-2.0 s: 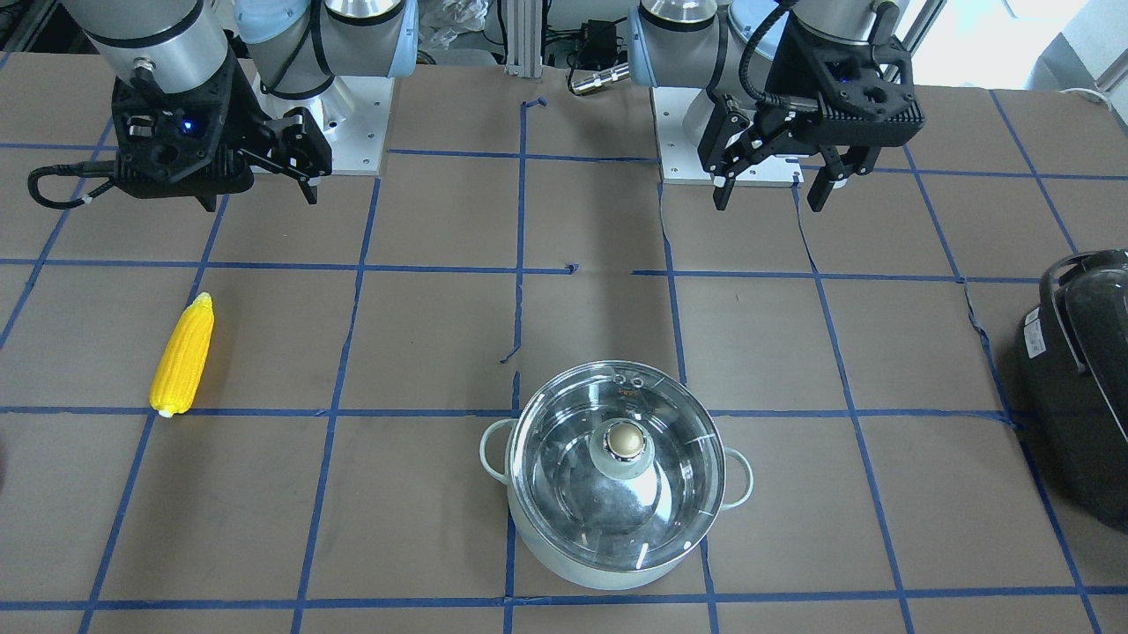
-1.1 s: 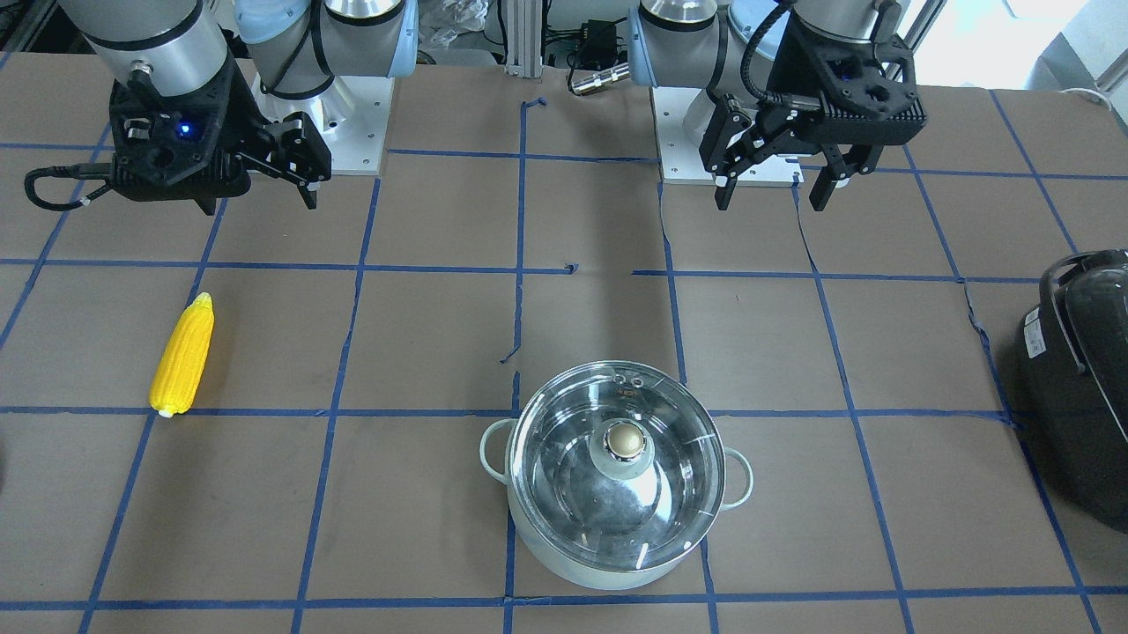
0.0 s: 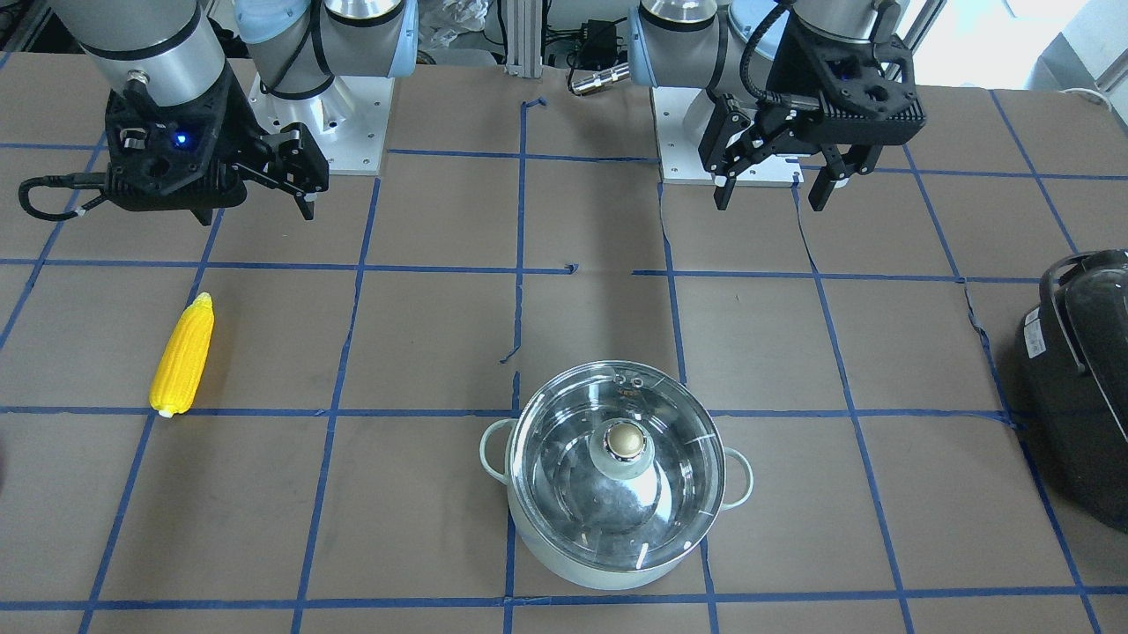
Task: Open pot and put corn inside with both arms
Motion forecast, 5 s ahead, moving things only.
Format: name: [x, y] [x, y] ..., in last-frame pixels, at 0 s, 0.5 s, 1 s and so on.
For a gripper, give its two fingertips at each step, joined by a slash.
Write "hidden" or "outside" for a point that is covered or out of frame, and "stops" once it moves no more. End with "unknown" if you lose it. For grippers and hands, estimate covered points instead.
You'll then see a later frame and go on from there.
robot's left gripper: [808, 207]/[722, 205] [808, 207]/[722, 205] [808, 206]/[722, 205] [808, 206]/[722, 205] [808, 206]/[722, 205] [808, 206]/[722, 205] [809, 206]/[722, 205] [810, 213]/[723, 212] [792, 294]/[705, 290] [745, 413]/[661, 417] [688, 456]/[605, 460]
robot's right gripper: [308, 214]/[215, 219] [306, 210]/[211, 214] [291, 211]/[194, 213] [190, 231]/[87, 219] [155, 281]/[73, 273] [190, 305]/[119, 299] [207, 334]/[141, 330] [214, 352]/[151, 348] [219, 358]/[157, 354] [210, 364]/[168, 361] [183, 369]/[151, 366]

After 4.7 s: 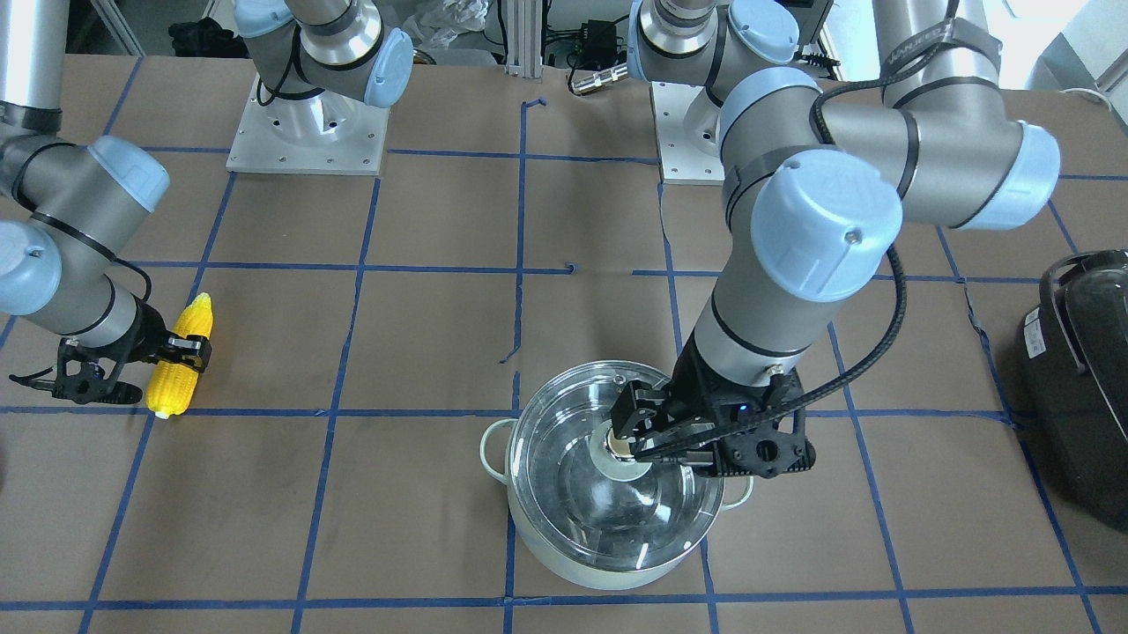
yellow corn cob: [180, 356] [200, 344] [220, 332] [242, 330] [265, 331] [354, 361] [494, 417] [573, 456] [590, 472] [604, 484] [608, 481]
glass pot lid with knob: [617, 461] [617, 461] [617, 461] [644, 465] [682, 470] [795, 462] [915, 439] [887, 418] [875, 421] [865, 423] [865, 423]
robot's left gripper: [721, 435]/[638, 440] [680, 457]/[597, 460] [662, 453]/[585, 454] [642, 453]/[599, 456] [702, 450]/[656, 454] [895, 451]/[850, 455] [955, 435]/[918, 435] [914, 415]/[882, 415] [898, 417]/[866, 418] stops
robot's right gripper: [202, 365]/[171, 362] [177, 367]/[143, 363] [224, 339]/[187, 336] [289, 340]/[257, 338] [299, 341]/[267, 338] [387, 360]/[355, 357] [510, 418]/[477, 418] [591, 453]/[560, 455] [623, 467]/[587, 472] [645, 449]/[565, 464] [582, 405]/[497, 421]

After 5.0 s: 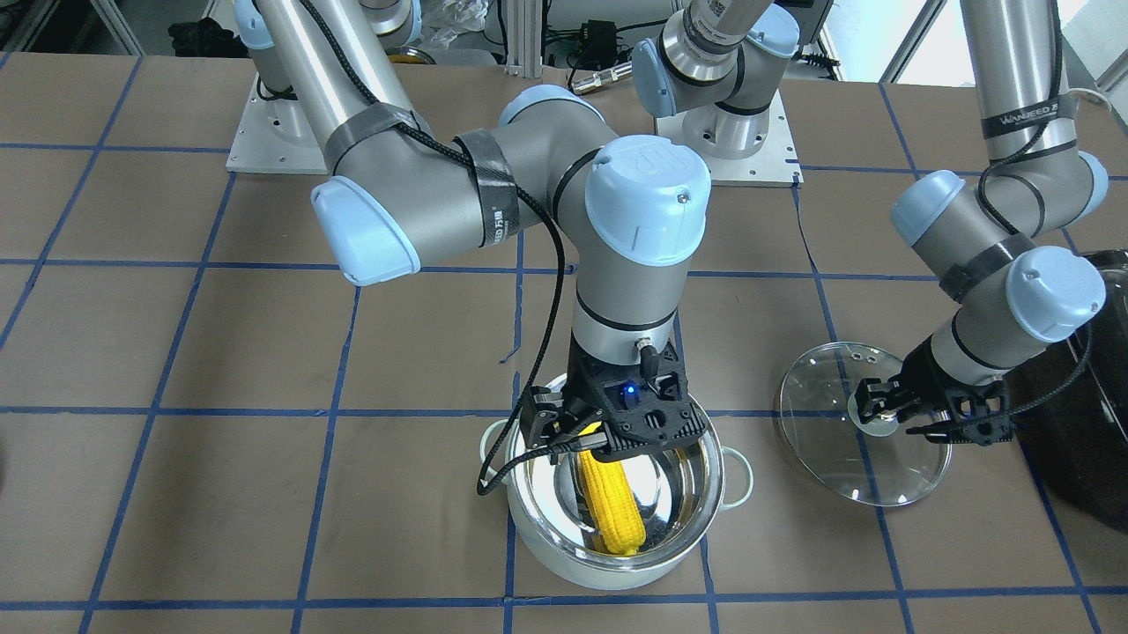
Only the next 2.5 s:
robot's left gripper: [891, 419]/[859, 420] [921, 413]/[855, 413] [899, 331]/[817, 327] [816, 247]/[726, 239] [802, 218]/[712, 210] [803, 210]/[713, 202]
robot's right gripper: [596, 412]/[512, 429] [446, 340]/[353, 342] [343, 280]/[247, 277] [330, 231]/[242, 227] [322, 201]/[231, 196] [312, 179]/[218, 173]

